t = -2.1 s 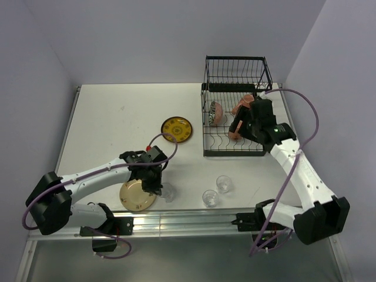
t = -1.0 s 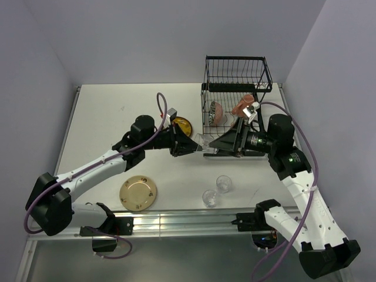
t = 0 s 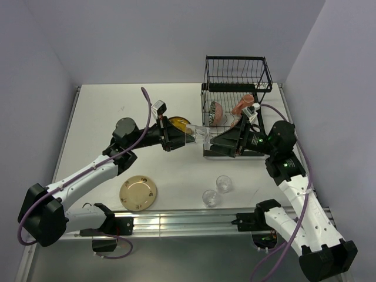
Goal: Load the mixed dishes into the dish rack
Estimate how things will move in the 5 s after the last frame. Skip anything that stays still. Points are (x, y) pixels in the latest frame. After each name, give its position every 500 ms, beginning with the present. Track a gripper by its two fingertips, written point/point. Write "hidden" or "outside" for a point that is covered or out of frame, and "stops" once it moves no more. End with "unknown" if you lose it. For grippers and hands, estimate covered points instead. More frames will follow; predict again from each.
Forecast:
clear drinking glass: (197, 135) (198, 136) (198, 136) (214, 125) (246, 132) (256, 137) (259, 137) (259, 139) (258, 142) stops
robot's left gripper: (194, 139)/(194, 139) (194, 140)/(194, 140) (195, 141)/(195, 141) (176, 144)/(177, 134) (182, 170)/(191, 166) (181, 179)/(189, 176) (181, 181)/(190, 178) (182, 182)/(191, 180) (182, 188)/(192, 186) (189, 189)/(200, 188) (193, 193)/(204, 193)
robot's right gripper: (211, 140)/(211, 147) (212, 129)/(208, 138) (204, 132)/(203, 137) (218, 122)/(219, 129) (253, 121)/(263, 126) (256, 132)/(265, 137) (259, 133)/(268, 138) (256, 136)/(265, 141) (255, 139)/(264, 144) (252, 136)/(268, 145) (253, 130)/(270, 140)

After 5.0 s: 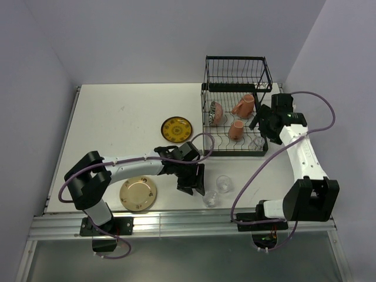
clear drinking glass: (210, 198) (206, 201) (196, 158) (203, 142) (200, 145) (192, 148) (198, 153) (205, 153) (212, 152) (214, 135) (225, 127)
robot's left gripper: (193, 194)/(204, 194) (201, 200)/(201, 200) (193, 159)/(193, 159) (205, 144)/(205, 143) (200, 147)/(200, 146) (193, 150)/(193, 149) (200, 154)/(200, 153) (209, 155)/(209, 155) (215, 152)/(215, 152) (191, 154)/(196, 145) (177, 168)/(190, 164)
robot's right gripper: (252, 129)/(270, 140) (241, 131)/(260, 140) (218, 138)/(230, 145) (211, 133)/(213, 143) (216, 140)/(214, 145) (217, 155)/(218, 155) (220, 154)/(219, 154) (218, 153)/(216, 154) (216, 153)/(216, 153) (216, 141)/(218, 142) (223, 120)/(234, 124)

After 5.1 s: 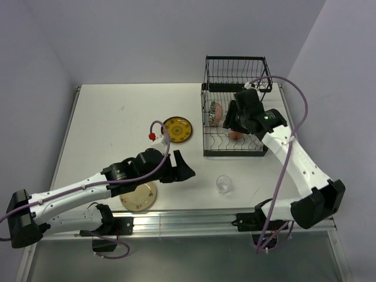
clear drinking glass: (230, 126) (237, 132) (239, 138) (238, 142) (237, 142) (237, 142) (237, 142) (237, 142) hidden hidden hidden
clear drinking glass: (224, 184) (224, 184) (224, 184) (224, 184) (224, 184) (224, 184) (221, 185) (207, 171) (198, 161) (197, 160) (197, 157)
robot's left gripper: (180, 174)/(194, 172) (178, 174)/(193, 175) (182, 171)/(197, 173) (187, 172)/(203, 173) (195, 172)/(211, 175) (202, 176)/(218, 180) (208, 181)/(221, 185) (206, 182)/(207, 182) (195, 159)/(195, 159) (199, 158)/(199, 158) (201, 156)/(201, 156)
robot's right gripper: (225, 125)/(237, 127) (235, 129)/(246, 132) (235, 137)/(246, 139) (234, 144)/(244, 145) (233, 145)/(243, 147) (230, 145)/(247, 148) (233, 132)/(252, 137) (235, 139)/(253, 144) (211, 153)/(218, 157) (211, 151)/(210, 153) (206, 155)/(205, 156)

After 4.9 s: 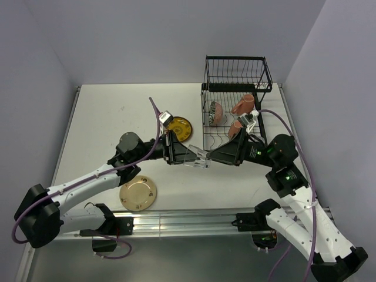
clear drinking glass: (197, 157) (198, 154) (205, 142) (218, 129) (217, 132) (217, 138) (216, 141) (211, 140) stops
robot's left gripper: (200, 157)/(200, 157) (201, 155)/(200, 152) (161, 144)/(168, 139) (152, 162)/(163, 158) (153, 163)/(167, 158) (160, 158)/(176, 151) (161, 152)/(176, 143) (166, 146)/(180, 138) (163, 143)/(175, 135) (168, 136)/(170, 135) (162, 139)/(162, 139)
robot's right gripper: (207, 154)/(206, 156) (205, 153)/(205, 154) (208, 132)/(213, 134) (215, 127)/(226, 130) (215, 130)/(225, 131) (213, 140)/(223, 139) (212, 143)/(222, 142) (208, 143)/(225, 141) (212, 132)/(231, 131) (218, 130)/(238, 130) (218, 133)/(237, 134)

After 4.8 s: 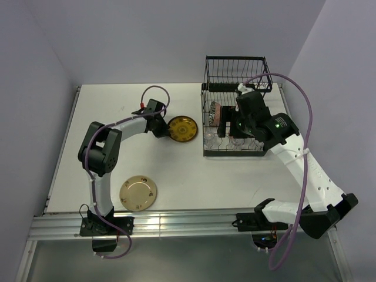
yellow patterned plate: (182, 129) (169, 123) (162, 121) (173, 112) (184, 103) (223, 79) (250, 63) hidden hidden hidden hidden
robot's left gripper: (168, 134)/(168, 134) (151, 132)/(151, 132) (145, 129)/(145, 129) (149, 131)/(149, 131) (142, 134)/(152, 124) (141, 132)/(153, 122) (147, 135)/(159, 125) (152, 138)/(164, 130) (153, 139)/(166, 131) stops
robot's right gripper: (219, 132)/(238, 132) (210, 132)/(228, 133) (187, 131)/(199, 133) (181, 126)/(185, 126) (188, 112)/(188, 112) (245, 80)/(245, 80) (256, 72)/(257, 72) (269, 66)/(270, 66) (264, 65)/(264, 65) (268, 66)/(269, 66) (263, 68)/(263, 68)

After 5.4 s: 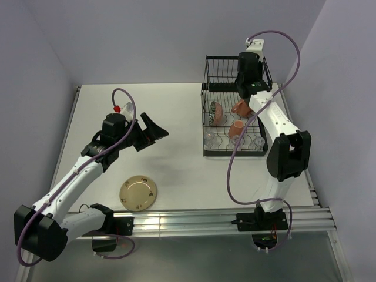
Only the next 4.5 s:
beige floral plate: (138, 193) (138, 193) (138, 193) (138, 193) (138, 193) (138, 193) (137, 194) (135, 197) (126, 199) (145, 138)
robot's left gripper: (155, 141)/(167, 133) (154, 141)/(167, 133) (154, 142)/(167, 134) (154, 143)/(167, 135) (146, 149)/(160, 140) (132, 180)/(146, 165) (134, 180)/(147, 165) (134, 187)/(142, 181) (137, 187)/(137, 187) (147, 129)/(147, 129)
robot's right gripper: (259, 72)/(259, 72) (258, 71)/(259, 71) (251, 74)/(264, 75) (249, 73)/(269, 75) (247, 74)/(269, 78) (216, 107)/(241, 108) (215, 124)/(240, 124) (224, 129)/(249, 131) (223, 130)/(248, 131) (196, 140)/(218, 135)

